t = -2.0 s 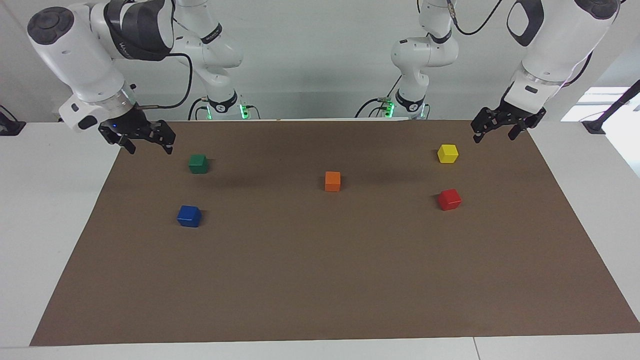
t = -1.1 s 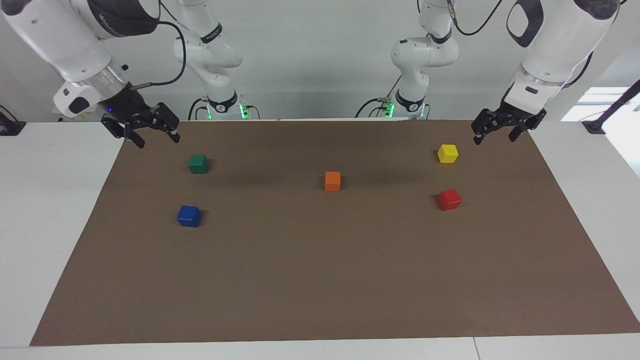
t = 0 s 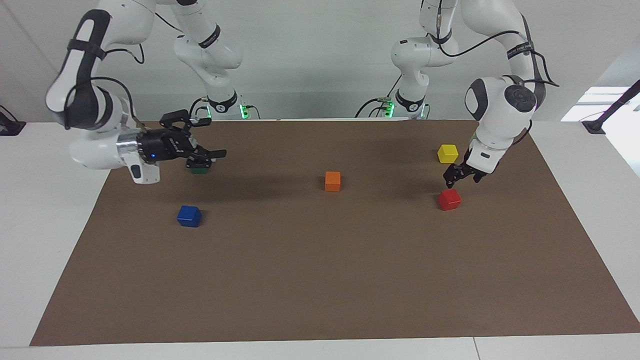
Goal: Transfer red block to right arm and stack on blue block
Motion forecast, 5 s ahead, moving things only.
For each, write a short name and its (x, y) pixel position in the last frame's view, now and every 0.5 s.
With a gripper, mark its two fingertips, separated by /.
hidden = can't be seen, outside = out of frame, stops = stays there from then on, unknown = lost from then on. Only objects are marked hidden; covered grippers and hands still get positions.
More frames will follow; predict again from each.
red block: (449, 200) (450, 200) (450, 200) (440, 184) (426, 163) (385, 135) (363, 134) (341, 138) (325, 140) (319, 146) (315, 151)
robot's left gripper: (450, 186)/(475, 180) (443, 197)/(467, 192) (439, 200)/(460, 195) (439, 194)/(452, 189) (418, 168)/(427, 158) (375, 136)/(378, 124) (360, 136)/(358, 122) (340, 147)/(333, 133) (323, 146)/(316, 133) (319, 154)/(311, 142) (315, 159)/(307, 146)
robot's right gripper: (227, 152)/(213, 123) (305, 174)/(285, 153) (342, 150)/(321, 133) (332, 154)/(311, 140) (332, 153)/(312, 140) (332, 154)/(311, 141) (328, 155)/(308, 142) stops

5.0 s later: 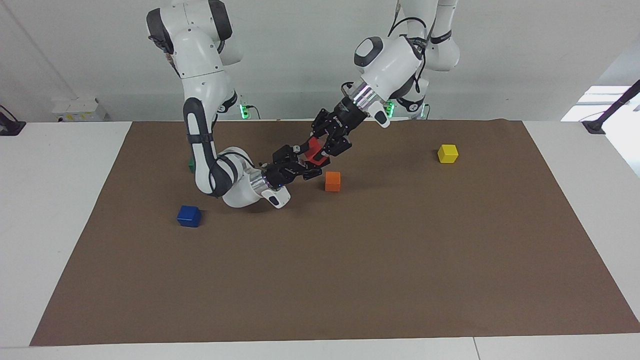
red block: (315, 151) (315, 151) (315, 152) (317, 154) (319, 154) (313, 147) (281, 143) (248, 158) (209, 169) (172, 178) (159, 189)
robot's left gripper: (315, 159)/(307, 146) (315, 159)/(307, 146) (317, 160)/(306, 142) (328, 157)/(314, 136) (364, 154)/(352, 132) (416, 166)/(407, 145) (449, 165)/(449, 148) (471, 164)/(482, 148) (472, 159)/(496, 147) (464, 150)/(495, 145) (465, 144)/(497, 140)
robot's right gripper: (329, 159)/(310, 146) (329, 156)/(318, 149) (330, 157)/(320, 150) (332, 160)/(322, 152) (333, 161)/(324, 154) (326, 155)/(323, 148) (286, 156)/(290, 151) (244, 169)/(256, 167) (207, 176)/(223, 177) (167, 185)/(184, 187) (156, 197)/(174, 199)

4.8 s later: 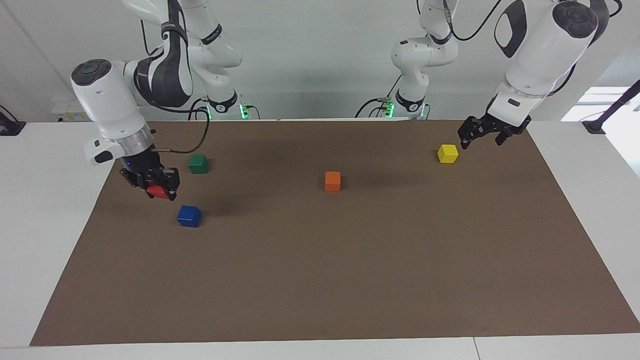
red block: (158, 188) (160, 192) (165, 200) (172, 203) (177, 206) stops
robot's right gripper: (155, 195)/(173, 197) (157, 199)/(175, 201) (161, 208)/(179, 210) (166, 215)/(182, 218) (173, 213)/(189, 216) stops

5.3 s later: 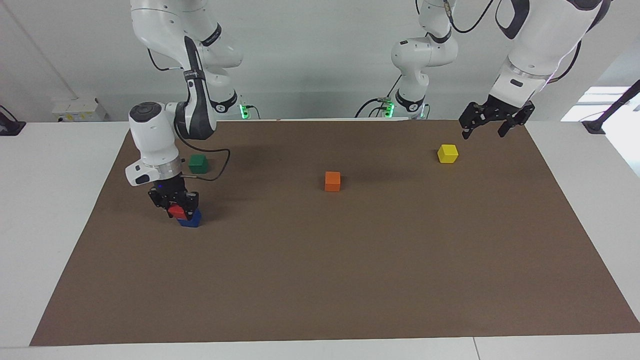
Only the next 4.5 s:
robot's right gripper: (174, 216)/(189, 218) (174, 216)/(189, 218) (172, 214)/(192, 217) (170, 211)/(196, 215) (159, 205)/(188, 209) (143, 174)/(177, 176) (139, 148)/(173, 149) (129, 139)/(165, 141) (128, 145)/(164, 146) (128, 145)/(164, 146)

